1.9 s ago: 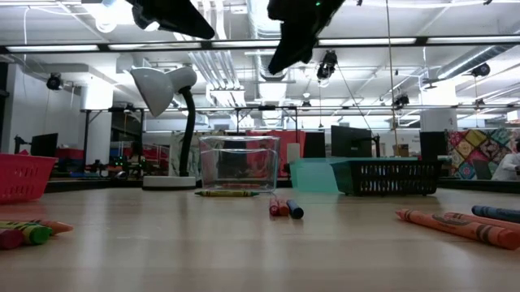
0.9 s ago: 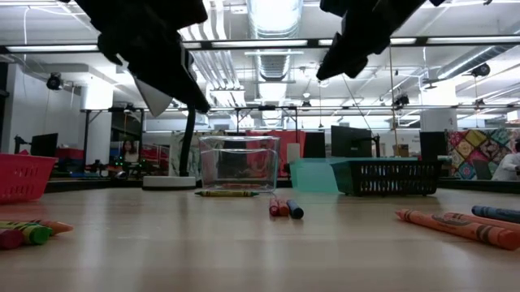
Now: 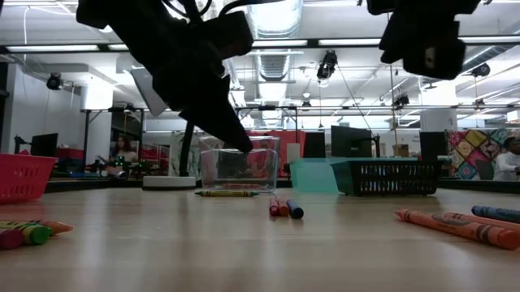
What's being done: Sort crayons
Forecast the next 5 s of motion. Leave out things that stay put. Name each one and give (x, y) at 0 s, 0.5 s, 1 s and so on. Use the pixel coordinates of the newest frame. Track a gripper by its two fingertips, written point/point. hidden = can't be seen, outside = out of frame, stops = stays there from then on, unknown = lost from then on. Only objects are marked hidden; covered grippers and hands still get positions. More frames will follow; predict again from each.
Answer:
dark purple crayon: hidden hidden hidden hidden hidden hidden hidden hidden (452, 144) (426, 134) (390, 133)
robot's left gripper: (246, 145)/(248, 148) (240, 93)/(241, 93) (196, 73)/(193, 75) (178, 55)/(177, 51) (184, 43)/(183, 40) (187, 40)/(186, 36) (187, 38)/(187, 35) (189, 32)/(187, 32) (186, 39)/(185, 38) (187, 39)/(185, 39) (192, 30)/(190, 31)
robot's right gripper: (386, 53)/(386, 60) (436, 127)/(439, 132) (515, 98)/(518, 99) outside outside outside outside (447, 135)/(447, 136) (411, 127)/(411, 127) (406, 125)/(406, 126) (318, 79)/(318, 80)

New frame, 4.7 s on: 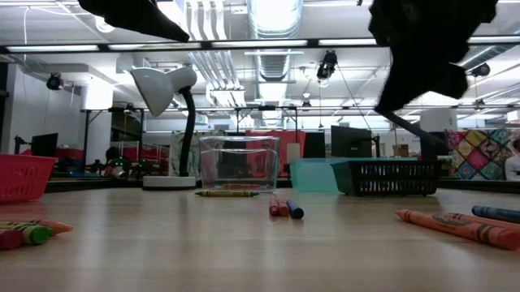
dark purple crayon: (416, 131) (372, 135) (328, 140) (327, 150) (327, 158) hidden hidden hidden hidden hidden hidden
robot's left gripper: (187, 38)/(185, 38) (195, 35)/(194, 37) (199, 69)/(202, 75) (199, 73)/(202, 79) (200, 72)/(205, 75) (207, 81)/(211, 81) (215, 92)/(217, 92) (222, 146)/(223, 153) (224, 173)/(224, 184) (225, 185)/(225, 195) (224, 186)/(225, 195)
robot's right gripper: (381, 112)/(381, 113) (300, 76)/(300, 77) (321, 137)/(321, 136) (339, 171)/(339, 171) (330, 167)/(330, 166) (324, 147)/(325, 146) (310, 95)/(311, 97) (304, 79)/(305, 81) (305, 91)/(306, 93) stops

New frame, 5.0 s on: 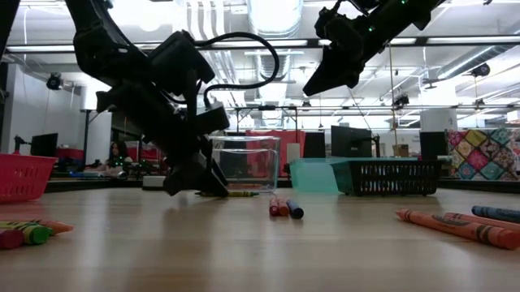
robot's left gripper: (224, 186)/(225, 195) (223, 179)/(223, 187) (222, 190)/(221, 195) (225, 177)/(225, 181) (228, 172)/(228, 177) (231, 170)/(230, 175) (231, 169)/(231, 175) (230, 168)/(231, 176) (217, 161)/(216, 169) (216, 176)/(217, 184) (217, 188)/(220, 194)
robot's right gripper: (305, 92)/(306, 94) (305, 92)/(306, 94) (305, 92)/(306, 93) (305, 92)/(306, 93) (296, 82)/(297, 84) (284, 95)/(286, 97) stops

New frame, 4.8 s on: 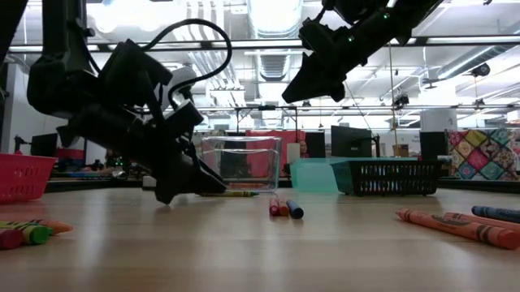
green crayon: (231, 194) (231, 194) (231, 194) (231, 194) (231, 194) (228, 174) (227, 103) (149, 72) (2, 111) hidden hidden
robot's left gripper: (220, 183)/(223, 190) (215, 192)/(218, 197) (217, 173)/(218, 178) (216, 188)/(217, 195) (213, 197)/(213, 201) (212, 197)/(212, 197) (216, 101)/(216, 101) (124, 61)/(124, 61) outside outside outside
robot's right gripper: (284, 98)/(286, 100) (284, 97)/(286, 100) (284, 97)/(286, 99) (284, 97)/(286, 99) (284, 96)/(286, 99) (284, 96)/(286, 99) (286, 98)/(287, 101) (301, 110)/(302, 113) (302, 114)/(304, 116) stops

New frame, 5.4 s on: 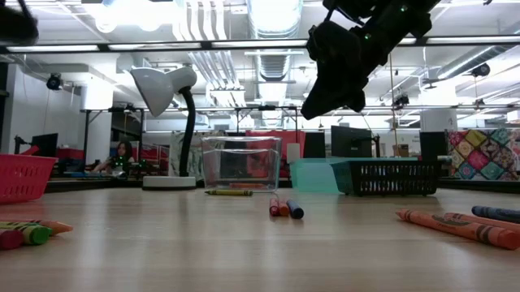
blue crayon: (504, 214) (504, 214) (504, 214) (504, 214) (504, 214) (504, 214) (504, 214) (504, 214) (501, 214) (492, 214) (495, 214)
robot's left gripper: outside (76, 58)/(76, 58) (136, 92)/(136, 93) (167, 103)/(167, 103) (178, 110)/(178, 110) (190, 94)/(190, 94) (190, 94)/(190, 94) (207, 65)/(207, 65) (210, 61)/(210, 61) stops
robot's right gripper: (304, 114)/(306, 117) (300, 104)/(302, 108) (273, 100)/(275, 103) (276, 145)/(278, 146) (326, 155)/(326, 156) (446, 143)/(444, 144) outside outside outside outside outside

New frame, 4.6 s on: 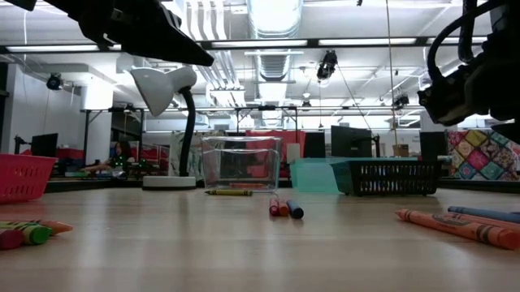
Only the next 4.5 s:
dark crayon: hidden hidden hidden (241, 98) (241, 135) (241, 172) (240, 179) stops
robot's left gripper: (211, 62)/(211, 62) (212, 56)/(212, 56) (197, 27)/(197, 27) (197, 42)/(197, 42) (194, 36)/(194, 36) (199, 46)/(199, 46) (201, 48)/(201, 48) (206, 60)/(206, 60) (215, 68)/(215, 68) (218, 97)/(218, 96)
robot's right gripper: outside outside (310, 101)/(310, 101) (237, 82)/(237, 82) (243, 128)/(244, 128) (244, 127)/(246, 127) (247, 105)/(250, 107) (271, 63)/(272, 66) (314, 45)/(313, 50) (299, 65)/(298, 70)

